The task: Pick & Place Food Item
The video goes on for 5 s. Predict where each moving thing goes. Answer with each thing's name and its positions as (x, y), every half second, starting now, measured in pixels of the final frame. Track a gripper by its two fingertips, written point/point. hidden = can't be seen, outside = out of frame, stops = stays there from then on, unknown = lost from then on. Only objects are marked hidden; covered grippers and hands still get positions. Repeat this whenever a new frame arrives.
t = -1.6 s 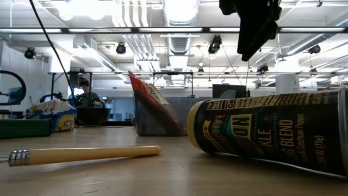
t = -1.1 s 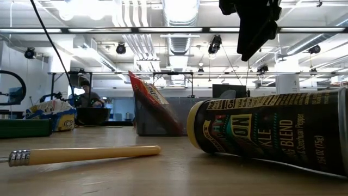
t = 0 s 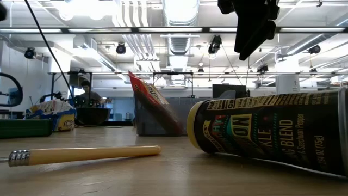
robot's left gripper: outside (75, 33)/(64, 7) (113, 38)/(113, 19) (110, 46)/(108, 28) (109, 46)/(105, 30) (104, 51)/(98, 36) stops
robot's right gripper: (237, 53)/(242, 60) (216, 40)/(223, 52) (248, 52)/(245, 61) (334, 50)/(314, 73) outside outside outside outside outside outside outside

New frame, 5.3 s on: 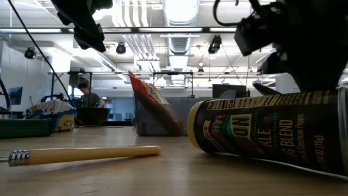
black cooking utensil: (304, 99) (292, 53) (283, 17) hidden hidden hidden hidden hidden hidden hidden hidden
robot's right gripper: (319, 113)/(318, 113) (267, 71)/(267, 71) outside outside outside outside outside outside outside outside outside

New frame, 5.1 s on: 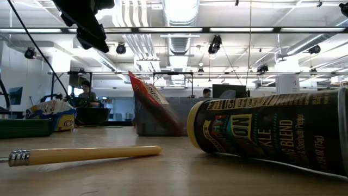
robot's left gripper: (107, 52)/(102, 38) (107, 52)/(102, 38) (107, 52)/(102, 38) (107, 52)/(102, 39) (107, 52)/(102, 38) (107, 52)/(102, 39) (107, 52)/(102, 38) (117, 40)/(113, 24) (104, 33)/(98, 13) (76, 63)/(80, 56) (87, 83)/(84, 84)
robot's right gripper: outside outside outside outside outside outside outside outside (287, 20)/(291, 30) (253, 40)/(258, 44) (251, 43)/(256, 45)

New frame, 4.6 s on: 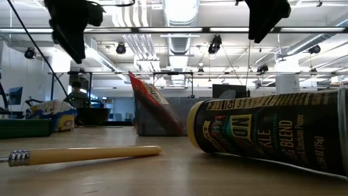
blue and yellow ramen packet: (51, 116) (51, 116) (51, 116) (50, 116) (48, 116) (60, 112) (90, 104) (115, 67) (151, 32) (167, 39) (170, 47)
robot's left gripper: (81, 64)/(83, 60) (84, 90)/(81, 92) (82, 104)/(69, 105) (72, 117)/(55, 119) (75, 117)/(69, 119) (72, 117)/(72, 117) (103, 85)/(103, 85) (127, 45)/(127, 45) (156, 5)/(156, 5) (172, 11)/(172, 11) (174, 17)/(174, 17)
robot's right gripper: (251, 40)/(256, 44) (252, 44)/(257, 46) (260, 55)/(264, 56) (257, 55)/(262, 57) (253, 54)/(258, 56) (253, 54)/(258, 56) (252, 54)/(257, 56) (250, 53)/(255, 56) (244, 51)/(252, 54) (241, 42)/(250, 46) (240, 42)/(249, 46)

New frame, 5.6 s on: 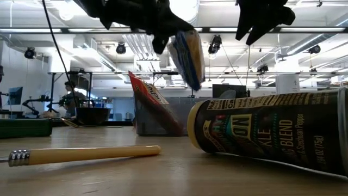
blue and yellow ramen packet: (188, 59) (183, 88) (182, 93) (181, 97) (181, 102) stops
robot's left gripper: (192, 29)/(192, 29) (189, 54)/(189, 54) (175, 81)/(175, 81) (174, 72)/(175, 69) (169, 61)/(171, 47) (155, 49)/(156, 33) (142, 57)/(144, 41) (138, 48)/(140, 31) (135, 51)/(136, 34) stops
robot's right gripper: (238, 41)/(247, 45) (238, 41)/(247, 45) (238, 41)/(247, 46) (239, 41)/(248, 46) (239, 42)/(248, 46) (244, 46)/(242, 51) (242, 70)/(235, 73) (258, 87)/(235, 86) (258, 97)/(236, 97) (259, 111)/(243, 110) (258, 102)/(247, 104)

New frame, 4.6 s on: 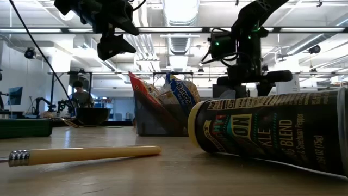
red spice container: hidden (250, 102) (230, 60) (206, 27) (191, 11) (181, 7) (173, 4) (168, 3) (162, 1) hidden hidden
robot's left gripper: (135, 51)/(136, 34) (135, 53)/(138, 37) (148, 42)/(150, 28) (153, 28)/(153, 11) (157, 17)/outside (163, 19)/outside (165, 19)/outside (163, 10)/outside (161, 4)/outside outside outside
robot's right gripper: (259, 112)/(244, 112) (256, 97)/(247, 99) (230, 51)/(230, 61) (202, 8)/(204, 24) outside/(194, 15) outside/(180, 15) outside/(173, 5) outside/(172, 5) outside outside outside

